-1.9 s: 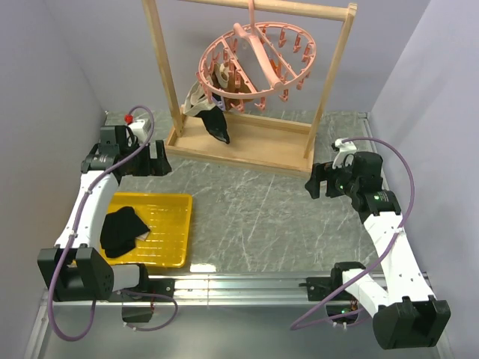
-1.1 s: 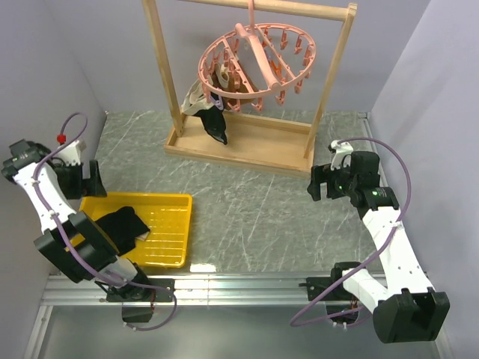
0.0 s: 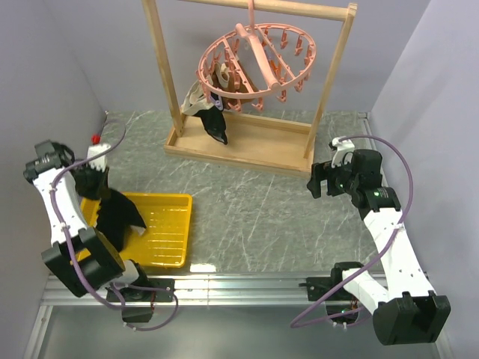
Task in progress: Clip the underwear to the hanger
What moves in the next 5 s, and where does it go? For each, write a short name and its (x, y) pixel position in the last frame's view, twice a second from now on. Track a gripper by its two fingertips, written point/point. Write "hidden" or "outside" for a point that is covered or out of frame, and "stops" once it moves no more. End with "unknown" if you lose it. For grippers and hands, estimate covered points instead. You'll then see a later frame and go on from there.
black boxer briefs with beige waistband: (118, 218) (187, 170) (230, 215) (255, 194) (250, 227) (251, 235) stops
robot's left gripper: (111, 196)/(111, 196) (161, 150)/(161, 150) (230, 192)/(230, 192) (257, 178)/(257, 178) (248, 238)/(248, 239) (243, 220)/(244, 237) (245, 207)/(251, 218) (266, 238)/(269, 253) (275, 232)/(279, 243) (272, 238)/(273, 241) (272, 230)/(272, 230)
robot's right gripper: (308, 185)/(331, 178) (308, 180)/(332, 174) (307, 185)/(330, 178) (306, 190)/(326, 182) (312, 187)/(332, 180) (306, 191)/(320, 189) (291, 193)/(301, 192) (270, 200)/(278, 199) stops

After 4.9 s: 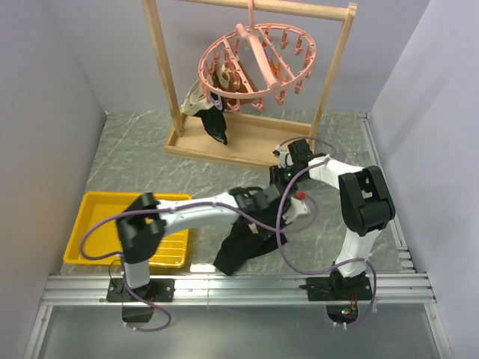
black boxer briefs with beige waistband: (249, 236) (252, 231) (250, 230) (250, 213) (253, 220) (256, 230) (260, 228) stops
robot's left gripper: (272, 233)/(272, 233) (240, 209)/(240, 209) (225, 206)/(225, 206) (210, 191)/(210, 191) (210, 208)/(210, 209) (218, 204)/(219, 205) (224, 196)/(227, 197) (213, 177)/(226, 188) (189, 136)/(211, 145) (193, 112)/(209, 112) (200, 102)/(213, 100)
robot's right gripper: (268, 198)/(275, 197) (267, 197)/(274, 196) (257, 195)/(261, 195) (284, 183)/(284, 183) (304, 195)/(304, 195) (304, 207)/(304, 207) (304, 204)/(304, 204) (302, 185)/(319, 186) (300, 151)/(319, 147) (251, 153)/(267, 138) (230, 134)/(246, 118)

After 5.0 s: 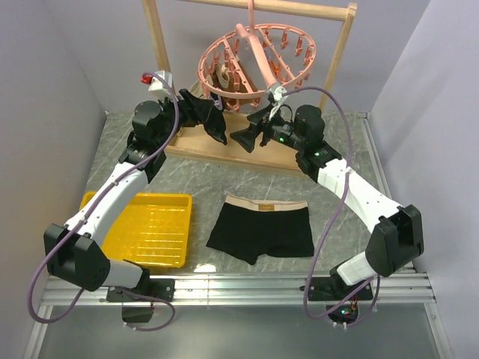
robot's left gripper: (200, 102)/(213, 101) (205, 100)/(214, 99) (211, 97)/(213, 97) (214, 96)/(214, 96) (215, 97)/(215, 97) (215, 97)/(215, 97) (215, 98)/(215, 98) (216, 100)/(216, 100) (213, 107)/(222, 107) (213, 102)/(223, 102) (215, 98)/(224, 98)
robot's right gripper: (230, 134)/(246, 118) (222, 141)/(239, 123) (218, 130)/(235, 114) (215, 118)/(228, 107) (219, 129)/(229, 119) (213, 121)/(223, 110) (216, 113)/(226, 105) (218, 109)/(223, 105) stops

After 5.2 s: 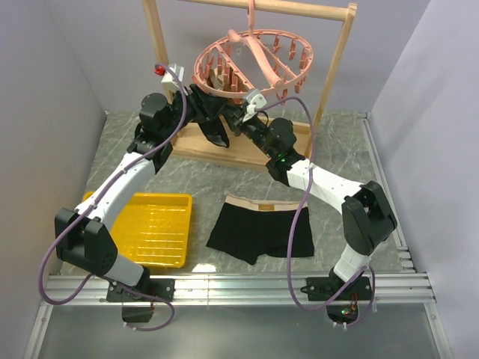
robot's right gripper: (219, 107)/(221, 105) (220, 107)/(222, 105) (219, 110)/(223, 106) (218, 108)/(222, 105) (219, 107)/(221, 105) (217, 108)/(220, 106) (218, 108)/(220, 105) (215, 129)/(226, 117) (213, 111)/(223, 102) (217, 107)/(220, 105) (217, 106)/(220, 104)

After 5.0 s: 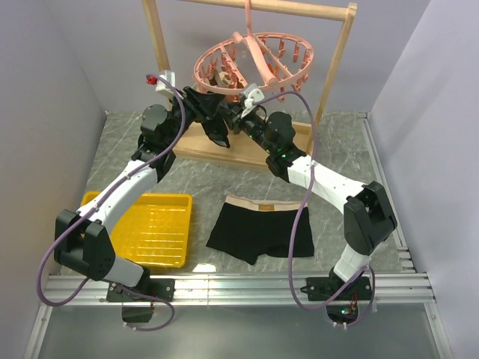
black boxer briefs with beige waistband: (261, 228) (261, 228) (261, 228) (261, 228) (261, 228) (261, 228) (261, 229) (260, 225) (252, 203) (248, 183) (244, 169)
robot's right gripper: (217, 106)/(220, 104) (215, 109)/(222, 103) (225, 149)/(232, 140) (230, 190)/(235, 184) (236, 197)/(240, 190) (238, 200)/(243, 192) (239, 204)/(244, 199) (244, 208)/(245, 206) (242, 171)/(242, 171) (240, 155)/(240, 155) (236, 142)/(236, 142)

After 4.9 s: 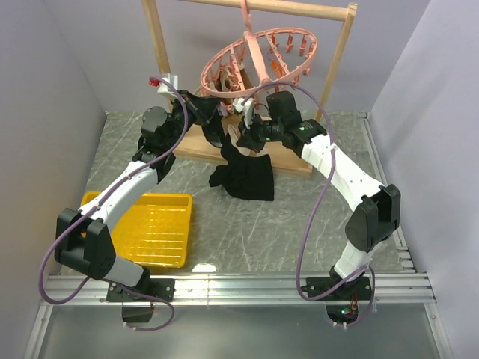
black boxer briefs with beige waistband: (245, 168) (242, 172) (245, 171) (240, 172) (237, 165) (238, 166) (236, 167) (238, 165) (236, 163) stops
pink round clip hanger: (258, 64) (254, 62) (248, 60) (255, 61) stops
black and cream underwear: (210, 114) (213, 112) (200, 109) (214, 111) (204, 109) (208, 111) stops
brown underwear: (237, 91) (237, 85) (217, 79) (232, 88) (219, 83) (225, 86) stops
robot's left gripper: (220, 99)/(220, 99) (221, 100)/(221, 100) (223, 101)/(223, 101) (225, 102)/(225, 102) (226, 102)/(226, 103) (226, 103)/(227, 103) (227, 103)/(227, 103) stops
robot's right gripper: (237, 143)/(237, 143) (236, 152)/(236, 152) (240, 146)/(240, 146) (236, 139)/(236, 139) (231, 137)/(231, 137) (231, 138)/(231, 138) (230, 136)/(230, 136) (230, 136)/(230, 136) (229, 132)/(229, 132) (229, 130)/(229, 130) (229, 128)/(229, 128)

